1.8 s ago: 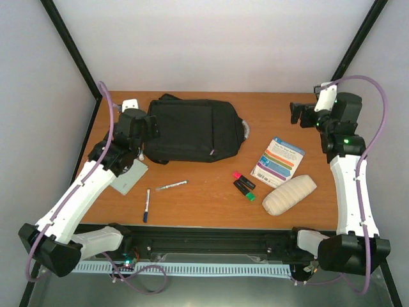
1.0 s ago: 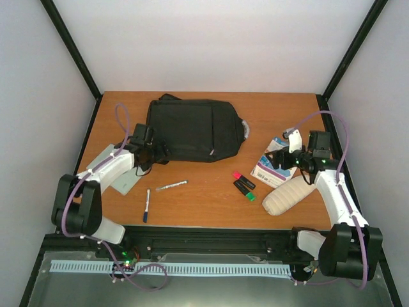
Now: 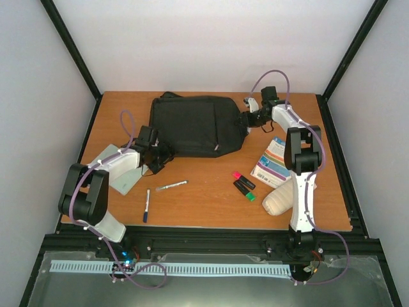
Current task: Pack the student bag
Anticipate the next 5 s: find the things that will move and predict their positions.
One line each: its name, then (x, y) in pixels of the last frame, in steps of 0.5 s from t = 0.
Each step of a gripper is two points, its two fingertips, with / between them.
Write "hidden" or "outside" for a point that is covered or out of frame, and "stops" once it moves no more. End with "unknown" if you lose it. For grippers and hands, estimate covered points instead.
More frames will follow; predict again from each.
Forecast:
black backpack: (198, 126) (199, 127) (202, 124) (206, 129) (210, 133) stops
robot's left gripper: (164, 166)/(178, 153) (165, 165)/(180, 153) (167, 149)/(182, 139) (161, 151)/(178, 140) (162, 149)/(181, 140) (171, 151)/(188, 140) (175, 133)/(191, 123) (163, 125)/(181, 114) (210, 120)/(231, 125) (227, 123)/(246, 127) (251, 139)/(264, 143)
robot's right gripper: (234, 124)/(241, 124) (238, 135)/(239, 135) (228, 148)/(228, 148) (211, 156)/(215, 155) (245, 133)/(255, 133) (243, 154)/(251, 155) (240, 156)/(246, 156) (257, 143)/(269, 140) (277, 154)/(292, 151) (300, 158)/(315, 159) (302, 168)/(314, 170)

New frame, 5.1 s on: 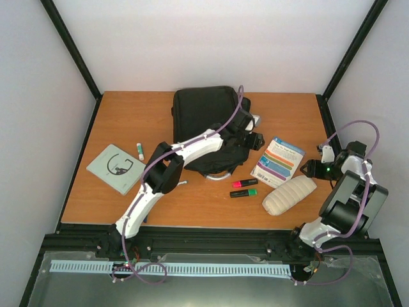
colourful dog book: (278, 162) (278, 162) (278, 162) (277, 162) (276, 161) (275, 161) (274, 161) (270, 156) (270, 154) (274, 153) (279, 145)
robot's left gripper: (252, 141)/(264, 144) (255, 145)/(267, 149) (257, 148)/(267, 152) (257, 150)/(266, 153) (258, 154)/(266, 157) (255, 155)/(262, 156) (259, 155)/(259, 155) (256, 152)/(256, 152) (257, 152)/(257, 152) (257, 153)/(257, 153) (239, 157)/(248, 158)
robot's right gripper: (301, 169)/(313, 171) (299, 173)/(309, 175) (296, 167)/(306, 169) (288, 156)/(297, 158) (286, 151)/(296, 154) (284, 156)/(297, 159) (282, 154)/(294, 159) (280, 149)/(289, 154) (274, 144)/(277, 149) (277, 150)/(279, 152) (284, 141)/(284, 141)

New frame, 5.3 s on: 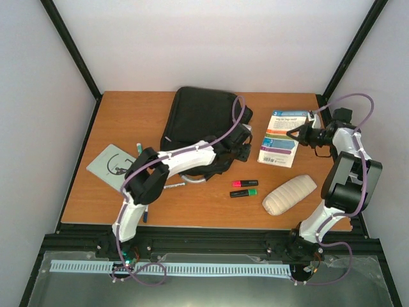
black backpack: (203, 131) (203, 131) (203, 131) (203, 131) (203, 131) (203, 131) (203, 131) (203, 131) (203, 131) (204, 130) (213, 129)
colourful dog book: (282, 138) (272, 145) (266, 149) (265, 149) (264, 148) (235, 133) (194, 123) (170, 140) (155, 144) (155, 146) (162, 146)
robot's left gripper: (240, 148)/(249, 152) (242, 163)/(252, 176) (265, 174)/(268, 187) (272, 170)/(272, 176) (269, 162)/(269, 167) (251, 153)/(251, 153) (180, 130)/(181, 130) (159, 140)/(159, 140) (144, 146)/(144, 146) (145, 146)/(146, 146) (155, 149)/(155, 148)
robot's right gripper: (287, 134)/(288, 134) (280, 138)/(281, 138) (272, 145)/(272, 145) (272, 144)/(272, 144) (272, 143)/(272, 144) (273, 137)/(273, 142) (262, 139)/(268, 138) (221, 148)/(226, 141) (202, 164)/(205, 154) (207, 167)/(209, 161) (247, 139)/(247, 139)

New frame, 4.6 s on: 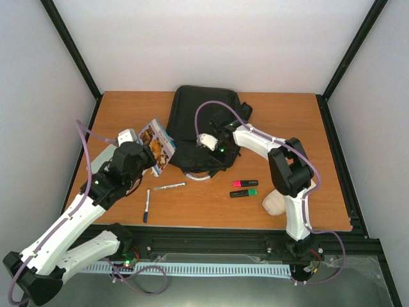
black backpack: (204, 129) (216, 129) (227, 129) (227, 125) stops
colourful dog book: (157, 146) (165, 146) (173, 146) (184, 142) (194, 150) (202, 161) (208, 162) (211, 156) (207, 149) (209, 140) (208, 136)
robot's left gripper: (147, 147)/(147, 147) (158, 149)/(159, 149) (171, 147)/(171, 147) (173, 141)/(173, 141) (179, 154)/(179, 153) (189, 160)/(190, 160) (197, 163)/(197, 162) (196, 155)/(197, 155) (191, 150)/(191, 150) (198, 140)/(198, 140) (196, 135)/(197, 135)
robot's right gripper: (211, 161)/(212, 160) (260, 137)/(260, 137) (238, 145)/(238, 145) (227, 128)/(227, 127) (226, 127)/(226, 127) (226, 123)/(227, 123) (225, 125)/(225, 125) stops

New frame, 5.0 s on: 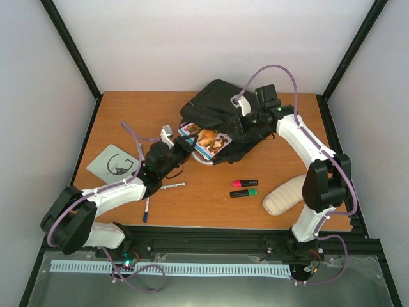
black backpack: (225, 122) (225, 125) (231, 125) (238, 127) (238, 126) (238, 125) (244, 125) (247, 125) (247, 125) (248, 127) (252, 129)
colourful dog book: (208, 136) (217, 134) (227, 131) (234, 130) (231, 138) (236, 135) (243, 131) (243, 132) (242, 131) (241, 133) (244, 134)
robot's left gripper: (196, 135)/(196, 135) (205, 136)/(205, 135) (211, 131)/(212, 131) (215, 133)/(217, 129) (212, 144)/(219, 135) (215, 145)/(218, 142) (228, 135)/(228, 135) (222, 143)/(230, 135) (210, 148)/(221, 141) (197, 148)/(209, 142) (205, 142)/(206, 142)
robot's right gripper: (224, 127)/(225, 127) (223, 128)/(223, 128) (222, 129)/(223, 128) (224, 129)/(224, 129) (231, 129)/(232, 129) (233, 130)/(233, 130) (234, 128)/(234, 128) (236, 129)/(236, 128) (237, 128)/(238, 128) (239, 131)/(240, 131) (240, 133)/(240, 133)

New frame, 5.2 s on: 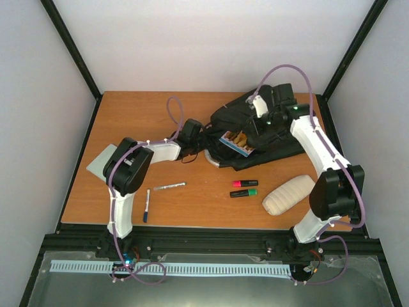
black backpack: (254, 130) (259, 127) (249, 130) (240, 130) (236, 130) stops
colourful dog book: (245, 134) (251, 128) (240, 134) hidden hidden hidden hidden hidden hidden hidden hidden
robot's left gripper: (206, 141)/(206, 141) (208, 141)/(208, 141) (196, 149)/(196, 149) (196, 151)/(196, 151) (195, 148)/(195, 148) (180, 153)/(194, 144) (123, 163)/(138, 145) (107, 154)/(118, 139) (136, 147)/(146, 142) (137, 153)/(143, 151) (146, 154)/(150, 152)
robot's right gripper: (244, 127)/(244, 127) (260, 114)/(261, 114) (247, 126)/(248, 126) (232, 152)/(240, 146) (226, 154)/(235, 145) (227, 155)/(236, 146) (226, 153)/(235, 143) stops

